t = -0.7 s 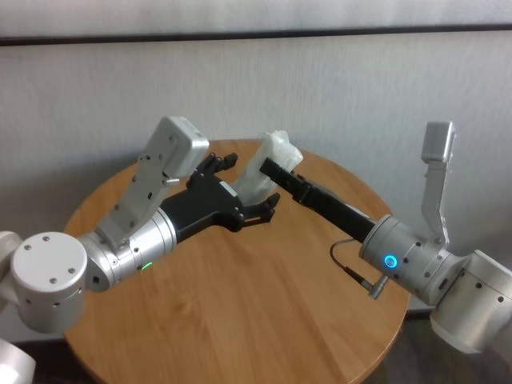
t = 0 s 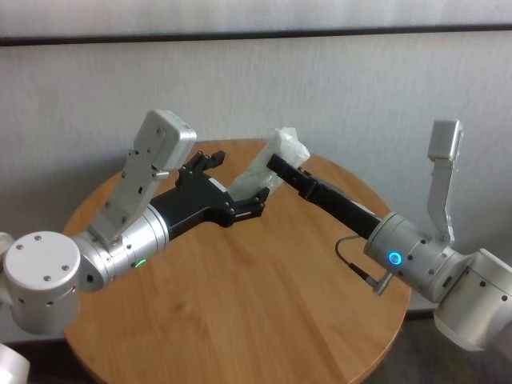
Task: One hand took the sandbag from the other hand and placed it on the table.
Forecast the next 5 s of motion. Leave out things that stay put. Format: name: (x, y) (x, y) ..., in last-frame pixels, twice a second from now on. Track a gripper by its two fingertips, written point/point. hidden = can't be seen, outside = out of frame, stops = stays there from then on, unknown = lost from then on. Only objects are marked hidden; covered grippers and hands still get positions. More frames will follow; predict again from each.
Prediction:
white sandbag: (269, 168) (274, 168) (279, 167) (289, 171) (306, 181) (326, 194) (346, 207) (364, 219) (375, 224) (379, 228) (378, 232)
robot's left gripper: (222, 144)/(264, 178) (212, 139)/(255, 170) (181, 136)/(227, 162) (145, 142)/(193, 164) (135, 145)/(184, 165) (137, 145)/(186, 166) stops
robot's right gripper: (270, 158)/(282, 163) (278, 154)/(290, 159) (285, 152)/(298, 158) (295, 154)/(308, 160) (307, 166)/(322, 170) (325, 179)/(340, 182) (346, 192)/(362, 195) (360, 206)/(378, 208) (371, 210)/(389, 213) (374, 214)/(392, 216) (374, 217)/(392, 219)

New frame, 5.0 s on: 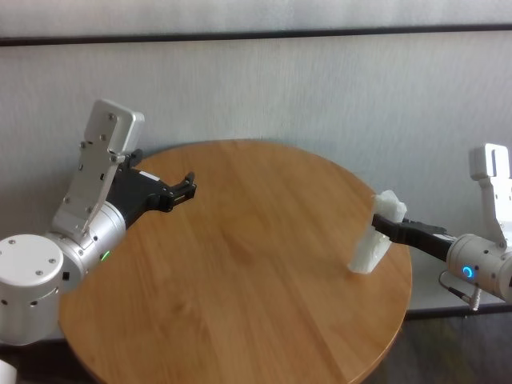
white sandbag: (378, 232) (375, 234) (374, 232) (372, 230) (368, 229) stops
robot's right gripper: (374, 217)/(392, 219) (373, 216)/(393, 218) (367, 215)/(397, 219) (364, 215)/(401, 219) (364, 215)/(401, 219) (361, 213)/(398, 217) (350, 203)/(386, 203) (328, 189)/(364, 185) (293, 182)/(330, 174) (262, 179)/(299, 168) (241, 182)/(279, 170)

